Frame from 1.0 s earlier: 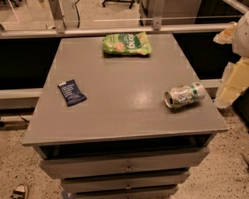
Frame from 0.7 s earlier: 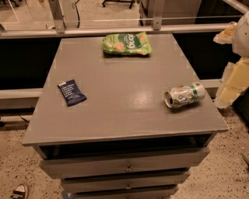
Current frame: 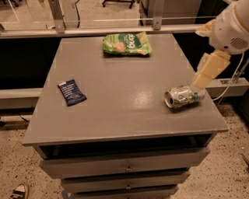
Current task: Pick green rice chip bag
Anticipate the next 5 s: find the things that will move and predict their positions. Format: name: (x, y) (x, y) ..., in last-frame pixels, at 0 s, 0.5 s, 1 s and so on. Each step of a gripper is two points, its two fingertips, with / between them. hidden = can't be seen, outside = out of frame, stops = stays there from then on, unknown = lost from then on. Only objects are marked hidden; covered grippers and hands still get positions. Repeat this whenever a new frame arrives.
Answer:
robot gripper with yellow fingers: (194, 90)/(197, 32) (167, 79)/(176, 29) (145, 70)/(159, 26) (142, 70)/(156, 27) (133, 72)/(149, 30) (120, 68)/(140, 31) (111, 63)/(134, 31) (111, 58)/(132, 30) (111, 56)/(131, 31) (113, 53)/(127, 35) (115, 48)/(124, 38)

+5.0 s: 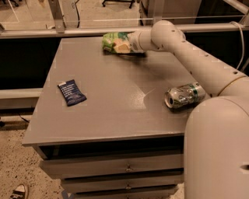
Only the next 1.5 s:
green rice chip bag: (124, 43) (119, 38) (113, 34) (109, 31)
robot gripper with yellow fingers: (115, 48)/(124, 38) (111, 43)/(120, 33) (108, 39)/(117, 27) (106, 35)/(114, 24)

